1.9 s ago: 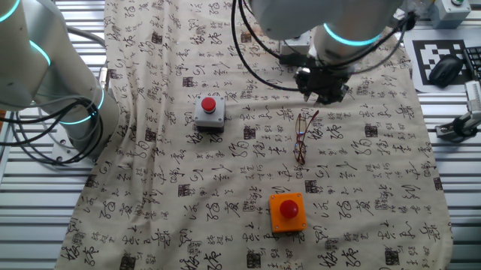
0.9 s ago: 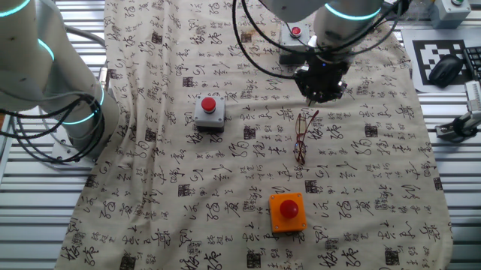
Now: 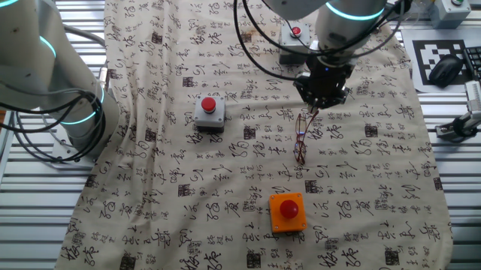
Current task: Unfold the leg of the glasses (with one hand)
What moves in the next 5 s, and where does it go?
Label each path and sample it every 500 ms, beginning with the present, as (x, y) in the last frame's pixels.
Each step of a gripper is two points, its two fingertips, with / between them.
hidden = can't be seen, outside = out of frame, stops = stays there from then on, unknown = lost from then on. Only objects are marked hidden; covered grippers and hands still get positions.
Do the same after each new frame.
gripper: (312, 113)/(312, 113) (313, 115)/(313, 115) (314, 114)/(314, 114) (315, 110)/(315, 110) (315, 110)/(315, 110) (315, 112)/(315, 112) (316, 113)/(316, 113) (316, 115)/(316, 115) (316, 115)/(316, 115) (315, 115)/(315, 115) (318, 101)/(318, 101)

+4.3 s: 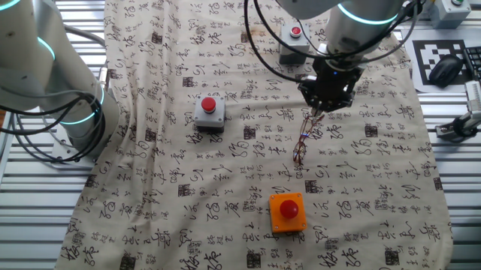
gripper: (315, 116)/(315, 116) (316, 107)/(316, 107) (321, 97)/(321, 97) (323, 95)/(323, 95) (322, 95)/(322, 95) (322, 102)/(322, 102) (325, 110)/(325, 110) (324, 116)/(324, 116) (323, 116)/(323, 116) (321, 119)/(321, 119) (319, 120)/(319, 120)

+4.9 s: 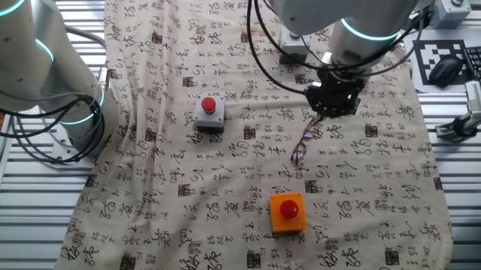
gripper: (320, 120)/(320, 120) (318, 120)/(318, 120) (319, 119)/(319, 119) (323, 118)/(323, 118) (324, 121)/(324, 121) (325, 124)/(325, 124) (325, 125)/(325, 125) (324, 123)/(324, 123) (322, 116)/(322, 116) (324, 121)/(324, 121) (324, 132)/(324, 132)

